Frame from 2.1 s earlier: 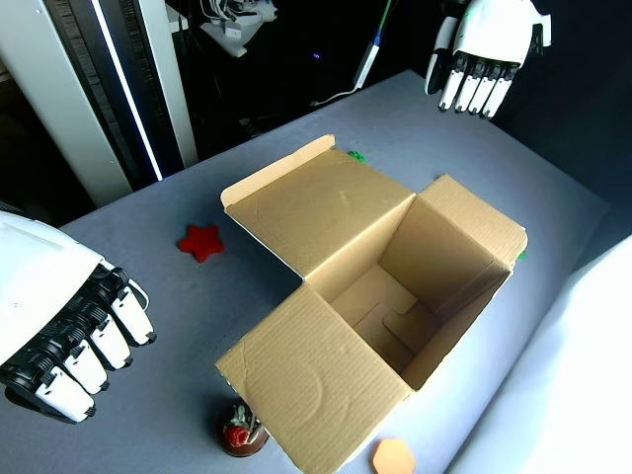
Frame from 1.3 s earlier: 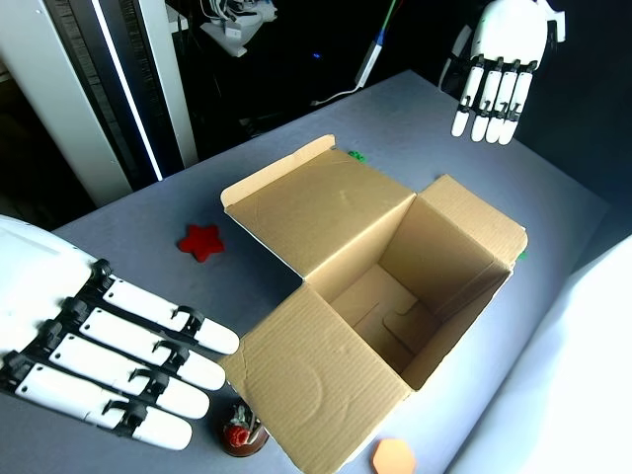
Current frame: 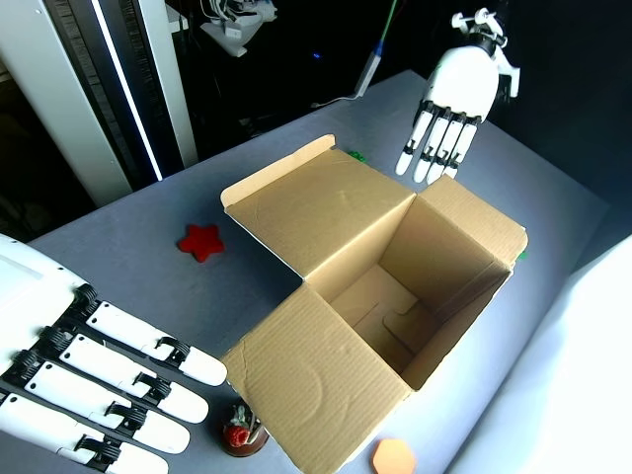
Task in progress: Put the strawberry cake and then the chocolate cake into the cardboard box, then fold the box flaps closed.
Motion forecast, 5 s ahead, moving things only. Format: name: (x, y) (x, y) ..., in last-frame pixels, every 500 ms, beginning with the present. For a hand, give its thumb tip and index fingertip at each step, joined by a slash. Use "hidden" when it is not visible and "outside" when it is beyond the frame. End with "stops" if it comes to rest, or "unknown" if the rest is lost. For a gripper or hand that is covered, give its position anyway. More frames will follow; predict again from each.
strawberry cake: hidden hidden hidden hidden hidden hidden hidden hidden (479, 176) (497, 158) (498, 153)
right robot hand: (420, 123)/(399, 174) (421, 160)/(411, 200) (429, 180)/(424, 217) (431, 196)/(430, 232) (437, 204)/(434, 233) (439, 209)/(437, 227) (437, 204)/(434, 219) (450, 188)/(444, 205) (469, 171)/(465, 191) (484, 154)/(479, 176) (484, 150)/(478, 171)

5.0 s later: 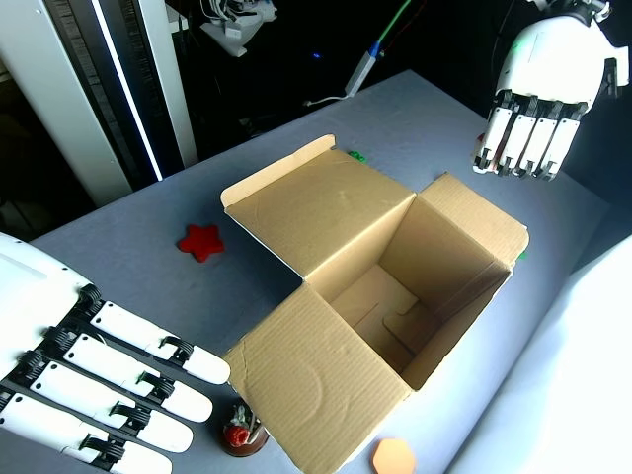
strawberry cake: (498, 153) (477, 170) (446, 205) (433, 233) (431, 248) (408, 277) (369, 315) (361, 323) stops
left robot hand: (87, 321)/(228, 374) (82, 339)/(222, 393) (79, 351)/(218, 406) (88, 359)/(217, 421) (104, 374)/(215, 446) (138, 382)/(234, 460) (183, 385)/(266, 467) (224, 389)/(292, 465) (234, 395)/(291, 460) (235, 402)/(285, 455) (233, 409)/(273, 453)
right robot hand: (484, 150)/(478, 171) (459, 166)/(442, 189) (427, 198)/(404, 220) (413, 221)/(392, 248) (411, 232)/(393, 268) (409, 216)/(393, 272) (409, 181)/(394, 263) (431, 146)/(443, 229) (432, 128)/(452, 203) (427, 113)/(448, 182) (422, 103)/(445, 166)

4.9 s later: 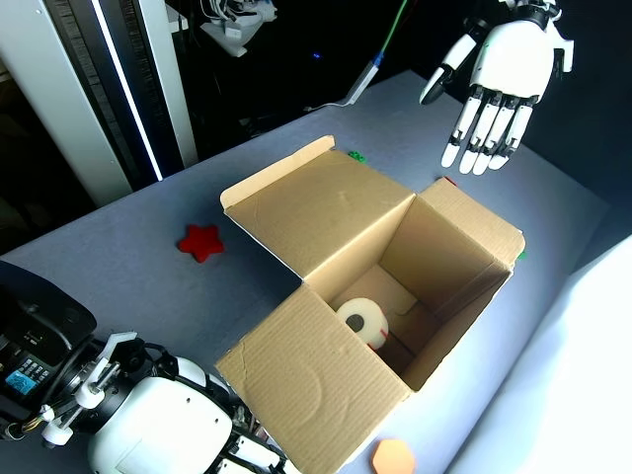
strawberry cake: (361, 323) (361, 323) (361, 323) (361, 323) hidden (361, 323) (361, 323) hidden (346, 316) stops
chocolate cake: (246, 428) (222, 437) (198, 447) (209, 472) hidden hidden hidden hidden (379, 289) stops
left robot hand: (237, 407)/(279, 451) (217, 418)/(249, 462) (197, 428)/(219, 472) (229, 441)/(257, 449) (384, 308)/(432, 326) (418, 262)/(460, 266) (416, 237)/(490, 254) (371, 236)/(495, 272) (280, 291)/(370, 407) (185, 340)/(237, 467) (168, 341)/(216, 442)
right robot hand: (423, 102)/(445, 165) (419, 106)/(442, 169) (415, 110)/(439, 172) (416, 117)/(442, 177) (410, 124)/(432, 183) (411, 128)/(434, 184) (411, 131)/(436, 186) (411, 134)/(436, 188) (407, 138)/(434, 191) (409, 140)/(446, 185) (422, 138)/(464, 195)

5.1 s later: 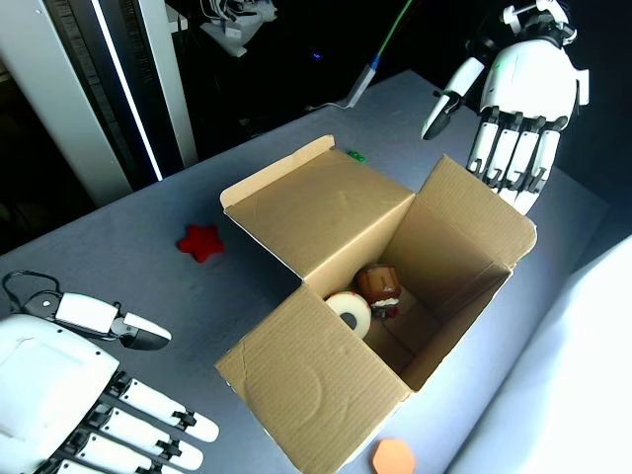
cardboard box: (371, 293) (366, 297) (364, 297) (369, 285) (373, 280) (375, 281) (376, 282) (374, 279) (373, 277) (372, 275) (389, 279)
left robot hand: (169, 339)/(217, 434) (203, 332)/(250, 413) (236, 331)/(288, 410) (275, 279)/(344, 362) (296, 250)/(375, 328) (305, 244)/(385, 311) (284, 249)/(359, 323) (219, 270)/(280, 377) (154, 292)/(201, 431) (128, 300)/(169, 452) (128, 300)/(169, 452)
right robot hand: (425, 137)/(467, 198) (418, 164)/(451, 239) (414, 180)/(443, 256) (414, 180)/(443, 257) (416, 168)/(443, 242) (418, 149)/(443, 220) (409, 138)/(430, 203) (384, 139)/(400, 196) (359, 139)/(370, 188) (341, 140)/(351, 179) (342, 125)/(348, 178)

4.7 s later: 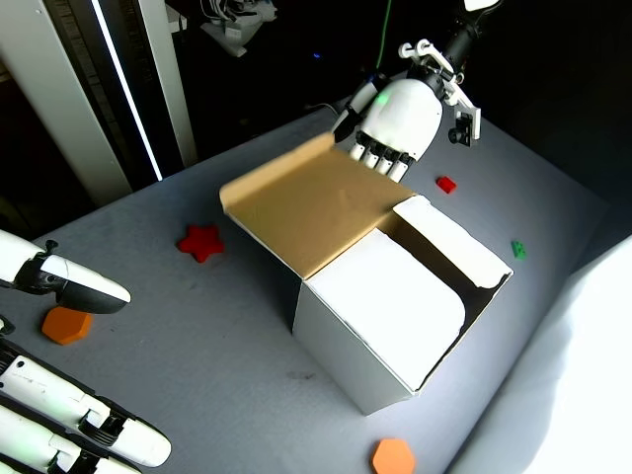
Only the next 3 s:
cardboard box: (372, 275) (400, 281) (400, 292) (400, 300) stops
left robot hand: (128, 300)/(169, 452) (128, 300)/(169, 452) (133, 298)/(174, 446) (136, 296)/(178, 442) (136, 296)/(178, 442) (134, 298)/(175, 444) (130, 306)/(138, 411)
right robot hand: (335, 140)/(346, 176) (348, 115)/(350, 179) (379, 148)/(393, 223) (403, 176)/(427, 259) (398, 180)/(421, 263) (367, 128)/(372, 197) (370, 99)/(383, 157)

